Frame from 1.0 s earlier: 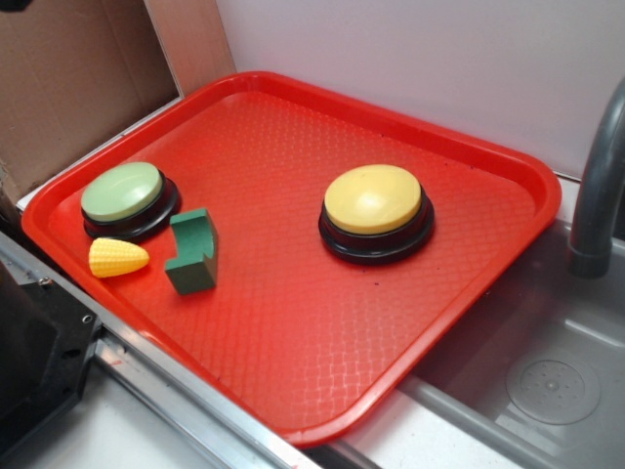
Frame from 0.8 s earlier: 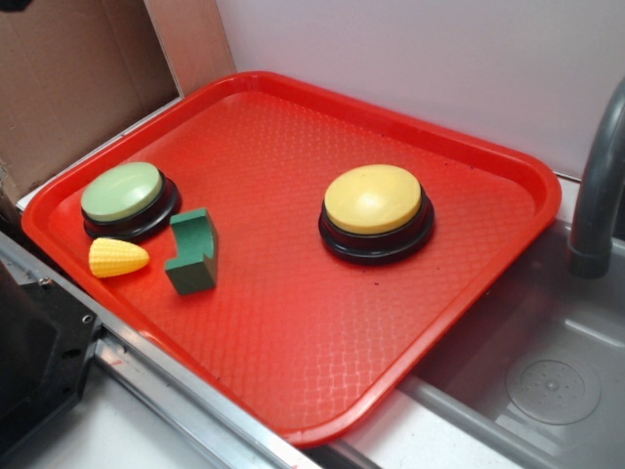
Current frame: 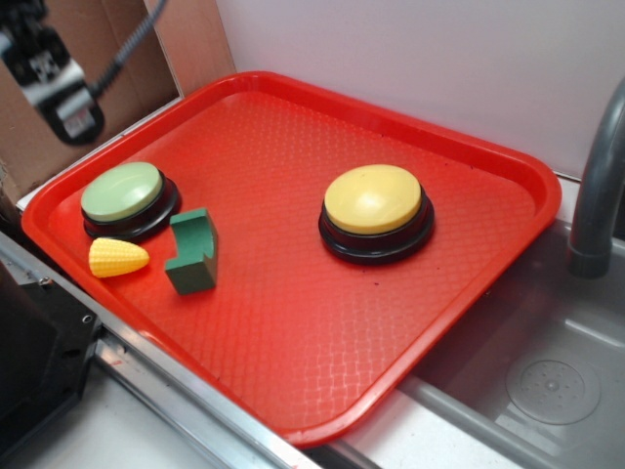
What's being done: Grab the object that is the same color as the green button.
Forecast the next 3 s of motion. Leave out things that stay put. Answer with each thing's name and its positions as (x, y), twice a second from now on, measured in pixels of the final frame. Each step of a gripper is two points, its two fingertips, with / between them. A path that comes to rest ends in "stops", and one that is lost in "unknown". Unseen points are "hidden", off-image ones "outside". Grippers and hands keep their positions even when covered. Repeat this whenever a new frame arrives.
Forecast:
green arch block: (192, 251) (192, 251) (192, 251) (192, 251) (184, 249) (169, 188) (153, 128)
robot's right gripper: (58, 87)/(92, 123) (133, 169)/(159, 215) (173, 212)/(197, 268) (188, 240)/(209, 300) (194, 257)/(205, 287) (188, 251)/(197, 276) (178, 144)/(192, 163)

